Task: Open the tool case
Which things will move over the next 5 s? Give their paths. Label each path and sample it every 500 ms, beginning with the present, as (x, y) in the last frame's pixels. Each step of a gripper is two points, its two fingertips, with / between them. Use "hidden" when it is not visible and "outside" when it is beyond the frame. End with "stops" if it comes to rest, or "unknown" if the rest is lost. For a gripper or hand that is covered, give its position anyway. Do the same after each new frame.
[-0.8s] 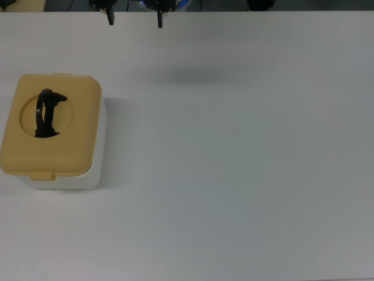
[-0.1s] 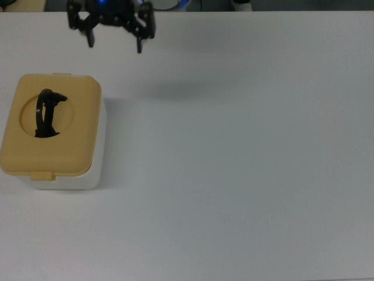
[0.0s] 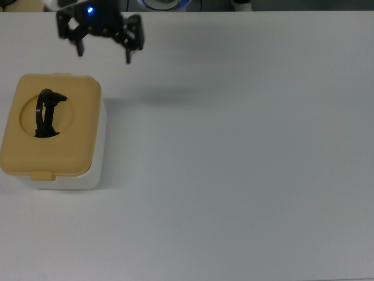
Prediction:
yellow lid with black handle: (51, 125) (51, 125) (51, 125) (51, 125) (51, 125) (50, 126) (52, 130) (53, 132) (53, 132) (52, 132) (69, 128)
gripper: (84, 54)/(127, 61) (30, 62)/(75, 70) (21, 88)/(65, 94) (26, 106)/(64, 109) (39, 110)/(53, 111) (42, 110)/(48, 111) (39, 109)/(45, 110) (44, 110)/(61, 111) (31, 110)/(52, 112) (47, 117)/(51, 117) (46, 110)/(50, 111)

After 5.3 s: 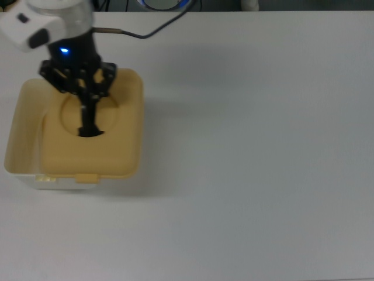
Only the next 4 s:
yellow lid with black handle: (92, 124) (154, 133) (184, 140) (191, 144) (188, 145) (183, 145) stops
gripper: (86, 105)/(90, 105) (157, 117)/(161, 117) (187, 130)/(190, 130) (190, 132)/(197, 132) (154, 113)/(182, 113) (89, 60)/(133, 64) (59, 25)/(106, 30) (53, 12)/(99, 18) (71, 25)/(116, 27)

